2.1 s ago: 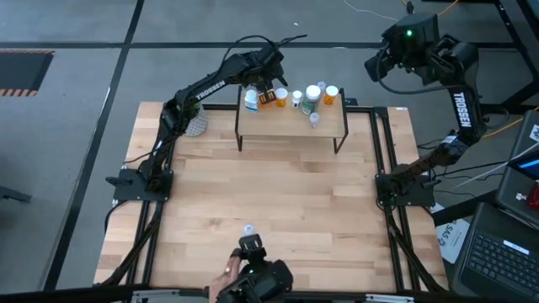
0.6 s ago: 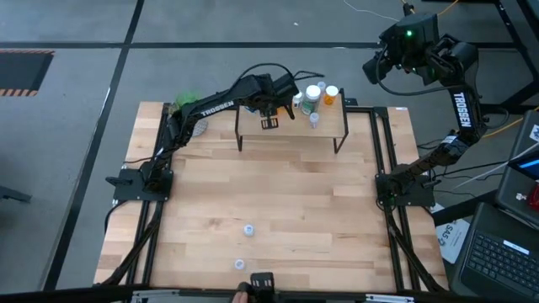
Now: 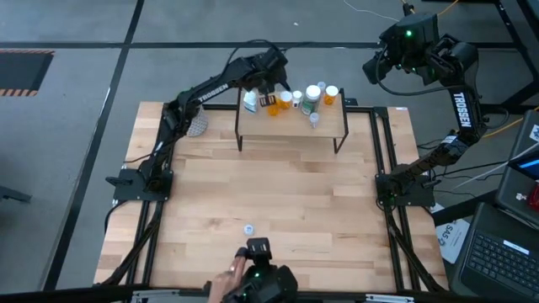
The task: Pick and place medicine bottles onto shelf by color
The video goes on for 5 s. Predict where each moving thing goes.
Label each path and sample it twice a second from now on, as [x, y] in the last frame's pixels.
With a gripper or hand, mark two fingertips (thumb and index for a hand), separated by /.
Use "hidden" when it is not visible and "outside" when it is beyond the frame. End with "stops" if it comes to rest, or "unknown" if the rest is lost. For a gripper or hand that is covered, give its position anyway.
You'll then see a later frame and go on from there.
orange pill bottle with white cap: [273, 107] [274, 108] [275, 107] [279, 109] [283, 110] [286, 119] [286, 138] [282, 159] [266, 184] [265, 192] [265, 194]
hand on the left: [246, 274]/[242, 256] [250, 277]/[246, 259] [253, 284]/[248, 267] [254, 285]/[250, 268] [255, 286]/[251, 269] [255, 287]/[252, 269] outside outside outside outside outside
robot's left gripper: [268, 77]/[270, 84] [274, 82]/[275, 89] [274, 89]/[274, 95] [273, 105]/[272, 112] [271, 94]/[271, 101] [276, 89]/[277, 95] [281, 109]/[281, 116] [280, 125]/[280, 132] [252, 148]/[254, 155] [212, 162]/[214, 169] [231, 181]/[232, 188]
robot's right gripper: [376, 53]/[388, 44] [376, 54]/[389, 45] [376, 54]/[389, 45] [377, 56]/[389, 47] [375, 58]/[386, 49] [375, 58]/[387, 49] [375, 60]/[387, 50] [375, 60]/[386, 51] [355, 82]/[362, 73] [324, 147]/[327, 137] [286, 200]/[289, 190]

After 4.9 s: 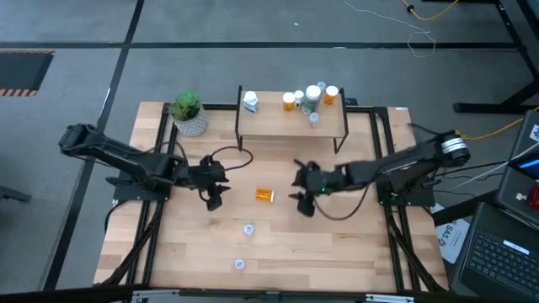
orange pill bottle with white cap: [265, 195] [266, 191] [266, 188] [266, 188] [265, 188] [264, 188] [262, 189] [258, 191] [256, 191] [249, 189] [249, 189]
robot's left gripper: [230, 181]/[231, 187] [236, 180]/[237, 186] [249, 175]/[250, 180] [256, 179]/[258, 183] [256, 180]/[257, 185] [256, 181]/[257, 185] [255, 187]/[256, 192] [255, 187]/[256, 192] [253, 189]/[253, 194] [246, 186]/[247, 191] [239, 186]/[240, 190]
robot's right gripper: [290, 196]/[292, 185] [278, 201]/[281, 191] [280, 190]/[283, 183] [279, 192]/[279, 190] [276, 189]/[276, 189] [273, 187]/[273, 187] [271, 187]/[271, 187] [267, 186]/[267, 186] [264, 187]/[264, 186] [268, 185]/[268, 185] [267, 183]/[267, 183]

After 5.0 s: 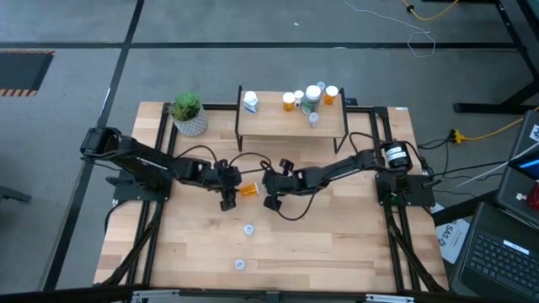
robot's left gripper: [239, 186]/[240, 190] [239, 190]/[240, 195] [242, 190]/[243, 195] [243, 191]/[244, 196] [249, 193]/[250, 198] [240, 192]/[241, 196] [230, 175]/[231, 180] [210, 160]/[211, 165] [206, 160]/[208, 165] stops
robot's right gripper: [267, 183]/[267, 183] [261, 185]/[262, 184] [259, 187]/[259, 187] [255, 187]/[255, 187] [252, 189]/[252, 189] [259, 185]/[259, 185] [273, 194]/[273, 193] [259, 201]/[259, 200] [248, 195]/[251, 180] [250, 195]/[253, 179] [253, 196]/[255, 181]

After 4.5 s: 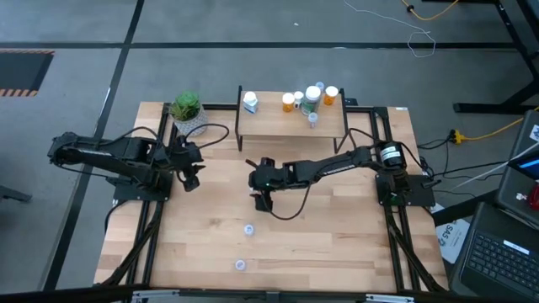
robot's right gripper: [250, 195]/[253, 179] [253, 196]/[255, 181] [253, 193]/[255, 183] [248, 156]/[251, 144] [251, 125]/[256, 114] [252, 122]/[257, 110] [249, 114]/[255, 101] [255, 176]/[258, 162] [244, 234]/[246, 218] [245, 240]/[248, 227] [242, 242]/[243, 228]

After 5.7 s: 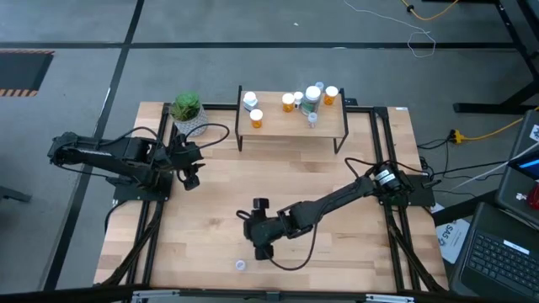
robot's right gripper: [247, 236]/[246, 222] [236, 232]/[236, 218] [228, 224]/[228, 210] [242, 245]/[242, 230] [245, 239]/[247, 225] [248, 237]/[250, 224] [249, 235]/[251, 222] [247, 236]/[249, 222] [247, 230]/[249, 222] [265, 184]/[269, 176] [270, 124]/[275, 117]

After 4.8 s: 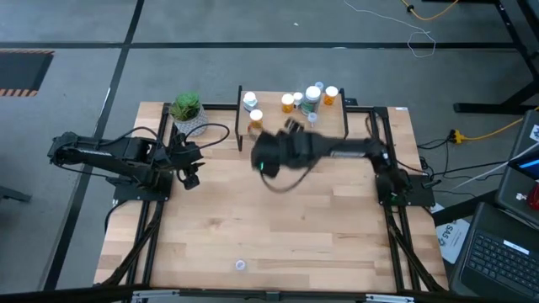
robot's right gripper: [272, 148]/[276, 140] [269, 101]/[274, 96] [269, 102]/[274, 97] [267, 103]/[275, 94] [266, 96]/[275, 87] [264, 173]/[270, 161] [234, 251]/[234, 236] [226, 274]/[225, 260] [235, 274]/[234, 261] [233, 279]/[231, 265] [239, 276]/[238, 258]

